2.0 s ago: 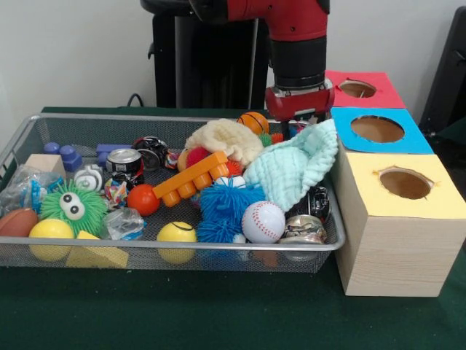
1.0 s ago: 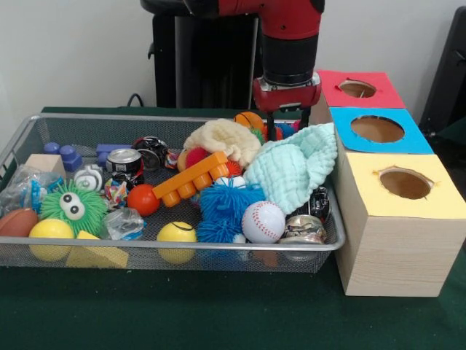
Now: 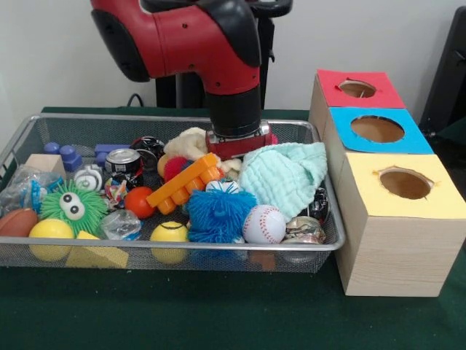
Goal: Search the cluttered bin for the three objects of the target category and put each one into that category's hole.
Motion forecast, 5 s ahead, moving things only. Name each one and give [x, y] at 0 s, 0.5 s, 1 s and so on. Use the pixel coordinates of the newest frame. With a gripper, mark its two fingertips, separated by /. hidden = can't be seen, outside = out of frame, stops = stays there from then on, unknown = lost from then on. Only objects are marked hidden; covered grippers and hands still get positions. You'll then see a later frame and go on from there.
cream cloth: [200, 152] [175, 157] [168, 160] [165, 161] [169, 162] [171, 161] [168, 160] [157, 160] [139, 153] [126, 145] [118, 144]
mint green cloth: [282, 177] [264, 174] [259, 171] [256, 170] [266, 175] [268, 176] [270, 176] [275, 177] stops
multicolored spiky caterpillar toy: [248, 146] [218, 152] [208, 154] [202, 155] [207, 152] [209, 151] [206, 148] [195, 142] [181, 134] [171, 124] [163, 118]
small orange basketball: hidden [230, 131] [225, 132] [222, 133] [224, 139] [225, 141] [225, 142] [224, 145] stops
long orange toy brick: [185, 183] [160, 198] [156, 198] [154, 198] [152, 199] [151, 199] [153, 199] [158, 198] stops
blue spiky ball with eyes: [221, 207] [216, 206] [214, 207] [213, 207] [213, 207] [213, 207] [213, 206] stops
yellow smiley ball: [170, 242] [162, 242] stops
gripper: [258, 187]/[236, 192] [235, 189]/[214, 195] [221, 185]/[200, 194] [219, 184]/[198, 193] [208, 185]/[208, 185] [208, 184]/[208, 184] [204, 173]/[204, 173] [182, 162]/[182, 162] [166, 148]/[166, 148] [150, 131]/[150, 131] [145, 121]/[145, 121]

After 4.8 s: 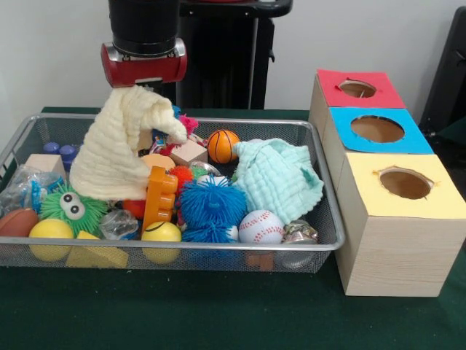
cream cloth: [122, 144] [112, 144] [79, 151] [56, 158] [48, 161] [54, 162] [65, 165] [67, 167] stops
multicolored spiky caterpillar toy: [167, 118] [157, 117] [127, 124] [105, 131] [93, 131] [99, 131] [111, 133] [118, 134] [129, 135] [148, 136] [149, 136]
gripper: [146, 123]/[146, 123] [135, 122]/[135, 122] [102, 131]/[102, 131] [78, 141]/[78, 141] [69, 141]/[69, 141] [79, 135]/[79, 135] [101, 142]/[97, 142] [109, 141]/[86, 146] [124, 141]/[101, 145] [179, 136]/[156, 143] [237, 126]/[215, 134]

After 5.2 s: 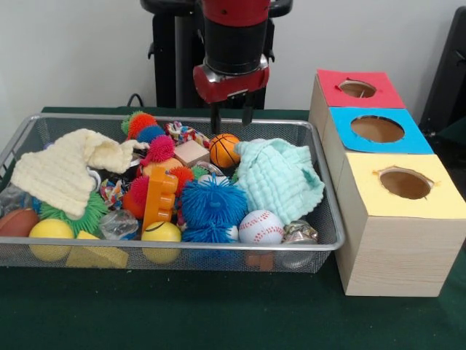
mint green cloth: [279, 179] [282, 183] [286, 187] [288, 189] [279, 184] [278, 180] [272, 172] [283, 173] [288, 174] stops
green spiky ball: [251, 180] [251, 184] [252, 186] [252, 187] [247, 184] [242, 179] [241, 176] [245, 171] [249, 168] [251, 170] [255, 173]
small orange basketball: [225, 150] [226, 152] [229, 159] [227, 160] [225, 162] [223, 161] [211, 158] [210, 159] [219, 160] [227, 158] [218, 160]
blue spiky ball with eyes: [213, 203] [213, 203] [213, 203] [213, 203] [213, 203] [212, 202] [214, 201] [221, 198] [226, 195] stops
gripper: [244, 125]/[222, 133] [261, 161]/[240, 168] [273, 191]/[253, 198] [264, 201]/[264, 202] [251, 199]/[250, 199] [243, 179]/[220, 184] [229, 163]/[206, 167] [199, 150]/[176, 154] [207, 154]/[184, 158] [245, 154]/[224, 160] [261, 163]/[240, 169]

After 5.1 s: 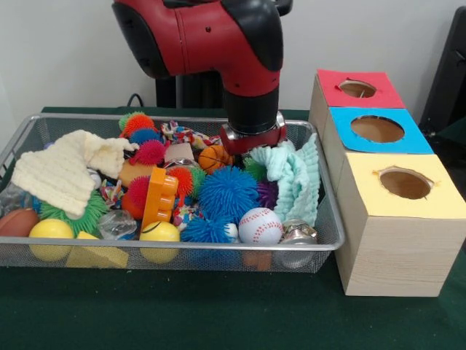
green spiky ball: [256, 174] [256, 179] [256, 180] [255, 181] [248, 180] [233, 175] [222, 164] [213, 151] [196, 151] [182, 150] [162, 153]
small orange basketball: [216, 160] [216, 160] [215, 160] [214, 160] [211, 160] [203, 157] [195, 148] [191, 140] hidden [222, 179] [216, 183]
gripper: [265, 170]/[244, 177] [269, 181]/[248, 188] [258, 186]/[258, 186] [258, 186]/[258, 186] [251, 182]/[251, 182] [223, 174]/[223, 174] [216, 160]/[216, 160] [205, 138]/[205, 138] [191, 140]/[191, 140] [172, 142]/[172, 142] [153, 141]/[153, 141]

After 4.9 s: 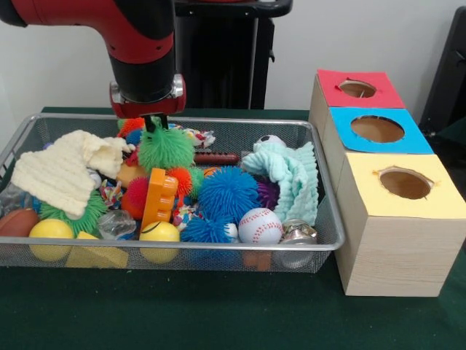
mint green cloth: [287, 176] [287, 176] [287, 176] [287, 176] [287, 176] [289, 179] [289, 177] [289, 176] [289, 176] [256, 154] [235, 144]
green spiky ball: [166, 151] [143, 160] [141, 164] stops
gripper: [156, 141]/[156, 141] [144, 145]/[137, 146] [153, 141]/[126, 144] [206, 134]/[180, 139] [258, 147]/[234, 155] [273, 175]/[251, 183] [267, 186]/[247, 193] [255, 191]/[255, 191] [254, 189]/[254, 189] [220, 151]/[220, 151] [186, 135]/[186, 135]

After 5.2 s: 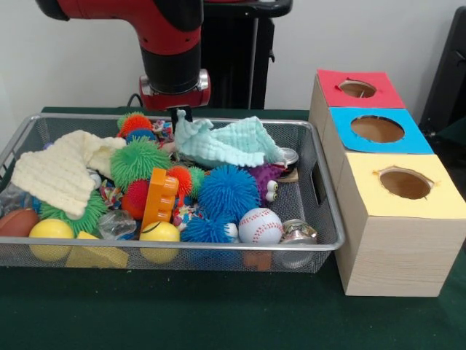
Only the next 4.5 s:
mint green cloth: [228, 141] [220, 144] [212, 142] [193, 146] [167, 149] [139, 148] [103, 141] [88, 157] [98, 186] [125, 204]
long orange toy brick: [159, 199] [159, 199] [159, 199] [159, 199] [159, 199] [159, 199] [159, 199] [159, 199] [159, 199] [180, 203]
gripper: [181, 134]/[181, 134] [178, 131]/[178, 131] [172, 127]/[172, 127] [159, 133]/[159, 133] [134, 119]/[134, 119] [108, 105]/[108, 105] [60, 93]/[60, 93] [41, 117]/[41, 117] [74, 156]/[74, 156] [136, 198]/[136, 198]

